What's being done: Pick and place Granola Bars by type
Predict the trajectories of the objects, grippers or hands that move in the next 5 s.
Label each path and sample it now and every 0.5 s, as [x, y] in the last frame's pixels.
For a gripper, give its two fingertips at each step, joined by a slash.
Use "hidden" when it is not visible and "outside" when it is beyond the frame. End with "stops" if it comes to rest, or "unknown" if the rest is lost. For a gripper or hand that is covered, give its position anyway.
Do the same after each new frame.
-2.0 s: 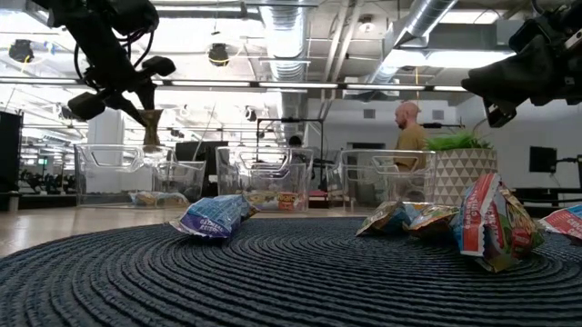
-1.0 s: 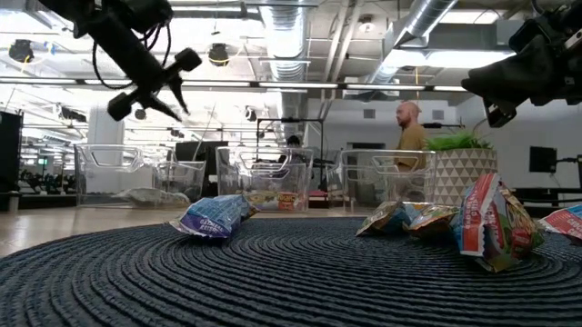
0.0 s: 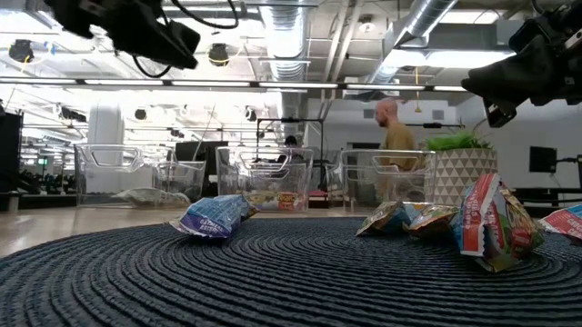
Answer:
blue and purple oatmeal raisin bar: [215, 216] [215, 216] [215, 216] [215, 216] [215, 216] [221, 217] [227, 216] [227, 215] [227, 213] [266, 184] [347, 132]
robot's left gripper: [198, 63]/[189, 60] [188, 81]/[177, 74] [200, 102]/[197, 73] [215, 138]/[239, 103] [201, 184]/[235, 160] [212, 209]/[249, 191] [214, 228]/[252, 213] [226, 224]/[256, 211] [245, 217]/[250, 214] [279, 197]/[279, 196] [366, 129]/[366, 129]

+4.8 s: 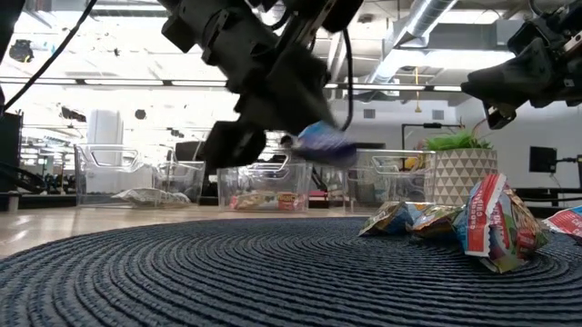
blue and purple oatmeal raisin bar: [320, 145] [387, 113] [396, 96] [404, 80] [411, 66] [413, 62] [407, 73] [399, 87] [390, 102] [389, 114] [388, 126]
robot's left gripper: [344, 148]/[344, 148] [390, 110]/[390, 110] [403, 82]/[404, 82] [403, 72]/[403, 72] [410, 58]/[410, 58] [412, 54]/[412, 54] [412, 55]/[412, 55] [394, 86]/[405, 66] [345, 136]/[369, 102] [346, 134]/[367, 98] [334, 136]/[350, 102]
robot's right gripper: [467, 83]/[461, 90] [460, 73]/[457, 85] [459, 74]/[457, 90] [455, 54]/[449, 90] [436, 49]/[432, 79] [403, 49]/[401, 77] [394, 53]/[394, 64] [391, 61]/[391, 68] [380, 90]/[381, 95] [377, 92]/[379, 95] [367, 114]/[368, 115]

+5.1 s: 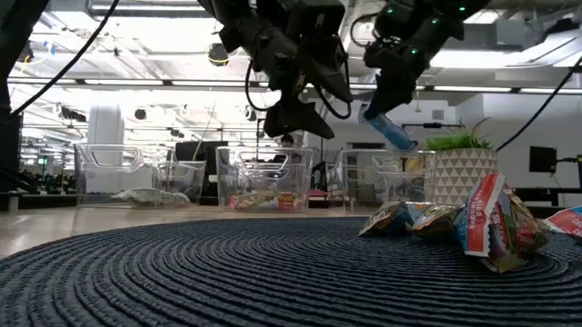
blue and purple oatmeal raisin bar: [387, 128] [385, 151] [387, 172] [380, 189] [383, 205] stops
robot's left gripper: [334, 135]/[350, 102] [331, 138]/[346, 105] [329, 139]/[344, 107] [330, 139]/[344, 108] [332, 139]/[347, 109] [333, 138]/[348, 108] [336, 136]/[354, 105] [343, 127]/[366, 87] [345, 132]/[377, 97] [377, 155]/[419, 131] [360, 115]/[396, 97]
robot's right gripper: [368, 118]/[368, 119] [365, 144]/[364, 145] [372, 170]/[370, 171] [374, 170]/[371, 171] [376, 148]/[373, 150] [393, 90]/[392, 95] [440, 65]/[440, 74] [505, 45]/[497, 59] outside/[573, 80] outside/[575, 80] [552, 90]/[530, 100]

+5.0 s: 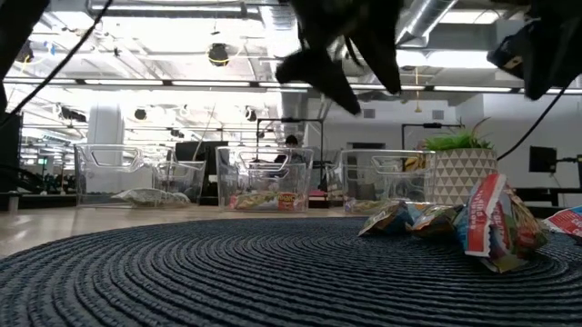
brown and blue granola bar: [394, 218] [394, 218] [394, 218] [394, 218] [394, 218] [394, 218] [394, 218] [392, 218] [388, 214] [374, 207] [349, 183]
robot's left gripper: [360, 115]/[396, 97] [299, 90]/[324, 83] [273, 79]/[295, 77] [259, 71]/[277, 69] [232, 92]/[250, 87] [179, 114]/[193, 95] [161, 113]/[172, 85] [160, 113]/[171, 85] [159, 113]/[169, 84] [169, 107]/[184, 77] [185, 93]/[204, 59]
robot's right gripper: [552, 90]/[530, 100] [479, 147]/[461, 149] [467, 175]/[450, 176] [452, 159]/[437, 162] [437, 157]/[425, 160] [429, 153]/[415, 156] [423, 196]/[406, 195] [434, 221]/[403, 218] [428, 221]/[414, 219] [413, 214]/[407, 216] [389, 191]/[387, 195]

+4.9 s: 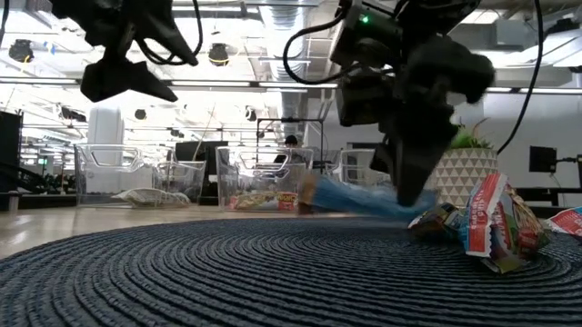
brown and blue granola bar: [366, 199] [277, 121] [246, 79] [237, 55] [228, 31] [230, 33] [227, 44] [189, 65] [131, 89] [120, 112] [129, 106]
robot's left gripper: [179, 98]/[197, 65] [198, 81]/[218, 49] [201, 75]/[220, 44] [211, 46]/[228, 14] [225, 45]/[240, 12] [233, 36]/[238, 24] [232, 37]/[235, 32] [217, 66]/[220, 63] [144, 89]/[147, 87] [131, 117]/[133, 116] [141, 115]/[143, 115]
robot's right gripper: [404, 202]/[402, 205] [299, 120]/[300, 127] [254, 73]/[255, 79] [237, 31]/[237, 37] [235, 28]/[235, 34] [235, 30]/[235, 36] [235, 33]/[236, 43] [266, 86]/[272, 115] [277, 92]/[282, 122] stops

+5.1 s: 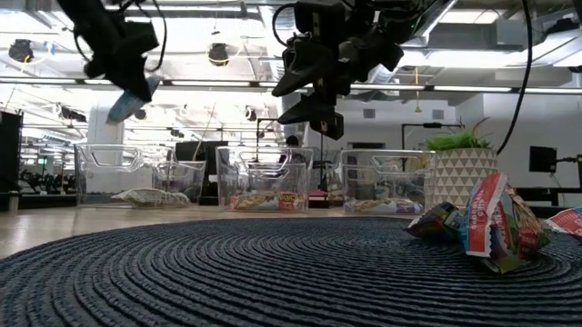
brown and blue granola bar: [133, 100] [129, 125] [132, 152] [134, 160] [141, 179] [140, 188] [139, 189] [139, 189] [137, 190] [130, 193] [130, 193]
robot's left gripper: [148, 103]/[150, 102] [143, 132]/[142, 133] [143, 162]/[141, 163] [144, 171]/[141, 172] [146, 172]/[140, 173] [152, 162]/[147, 163] [173, 91]/[174, 90] [216, 25]/[218, 15] [259, 14]/outside outside outside
robot's right gripper: [279, 97]/[283, 120] [278, 98]/[283, 121] [278, 100]/[282, 122] [278, 100]/[282, 122] [278, 100]/[282, 122] [279, 98]/[283, 121] [281, 92]/[284, 116] [295, 71]/[293, 98] [383, 73]/[367, 97] [470, 119]/[439, 135] [499, 164]/[463, 171]

